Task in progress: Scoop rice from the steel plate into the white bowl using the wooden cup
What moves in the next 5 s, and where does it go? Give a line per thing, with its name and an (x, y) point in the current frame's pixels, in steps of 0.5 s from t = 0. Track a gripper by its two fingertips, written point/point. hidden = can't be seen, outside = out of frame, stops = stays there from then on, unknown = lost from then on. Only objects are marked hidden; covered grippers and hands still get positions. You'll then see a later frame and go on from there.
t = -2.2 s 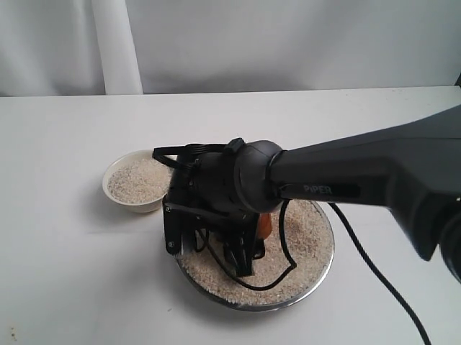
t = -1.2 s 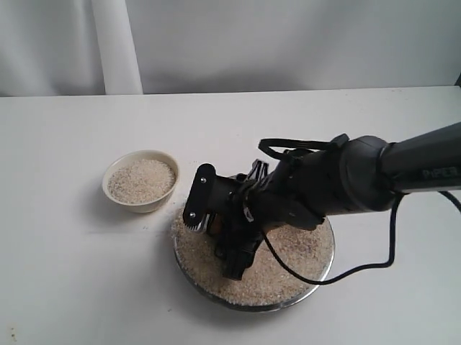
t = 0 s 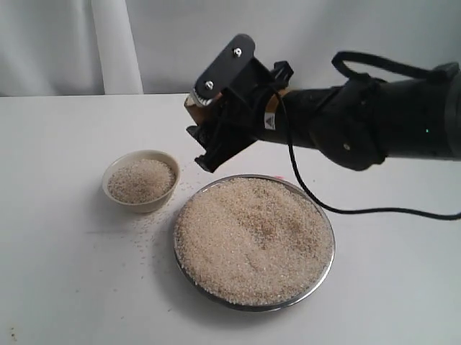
wooden cup: (210, 115) (187, 128) (163, 141) (161, 154) (166, 164) hidden hidden hidden hidden (166, 115) (164, 112)
robot's right gripper: (195, 131)/(227, 92) (155, 123)/(179, 82) (157, 154)/(166, 111) (174, 164)/(172, 119) (194, 175)/(189, 131) (167, 177)/(155, 132) (182, 150)/(171, 107) (183, 149)/(164, 107) (180, 139)/(152, 100) (182, 131)/(151, 93) (182, 133)/(153, 95)

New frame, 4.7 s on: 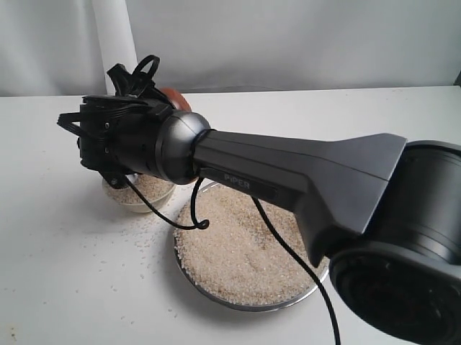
wooden cup: (166, 115) (165, 108) (202, 96) (254, 155) (289, 187) (299, 202) (289, 205) (274, 205) (262, 205) (261, 207) (254, 208)
robot's right gripper: (182, 133)/(152, 95) (176, 127)/(151, 84) (209, 124)/(204, 72) (277, 196)/(270, 152) (308, 232)/(298, 187) (313, 238)/(304, 194) (302, 236)/(293, 193) (281, 237)/(276, 195) (269, 240)/(267, 198) (256, 243)/(263, 200) (250, 232)/(270, 193)

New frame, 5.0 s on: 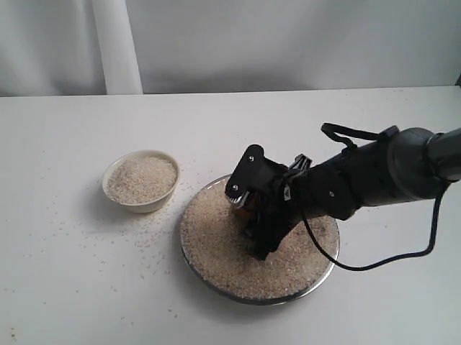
wooden cup: (256, 211) (223, 176) (190, 141) (171, 121) hidden hidden hidden hidden (165, 128) (160, 131) (151, 127)
robot's right gripper: (250, 233)/(269, 194) (216, 132)/(244, 92) (156, 133)/(175, 92) (161, 144)/(168, 100) (164, 152)/(166, 108) (176, 155)/(169, 111) (177, 152)/(162, 110) (178, 147)/(156, 108) (183, 148)/(156, 111) (179, 152)/(149, 117) (165, 140)/(132, 106)

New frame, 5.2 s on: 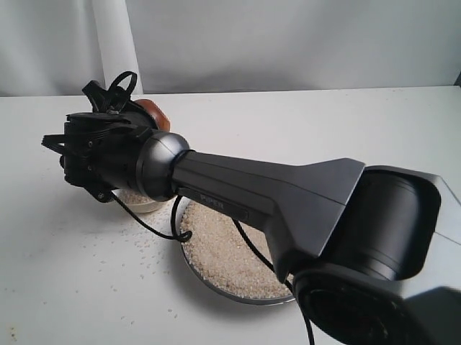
wooden cup: (146, 124) (147, 115) (149, 107) (158, 104) (172, 76) (278, 19) (332, 85) (370, 128) (379, 169) (368, 186) (365, 188)
robot's right gripper: (163, 140)/(129, 106) (165, 132)/(130, 98) (166, 133)/(132, 98) (175, 122)/(133, 95) (171, 99)/(168, 44) (237, 31)/outside (311, 122)/(352, 90) (336, 139)/(388, 118) (351, 174)/(396, 159) (332, 196)/(369, 179) (329, 197)/(379, 176)

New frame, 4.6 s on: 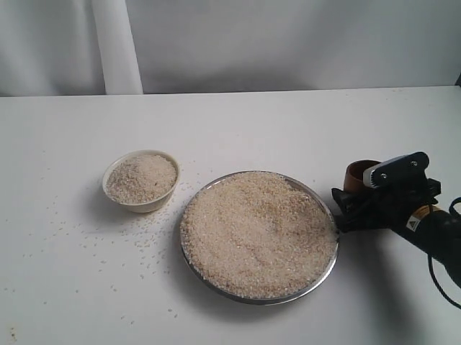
robot's right gripper: (336, 194)/(374, 178) (332, 192)/(385, 173) (324, 161)/(379, 134) (350, 77)/(375, 60) outside outside outside outside outside outside outside

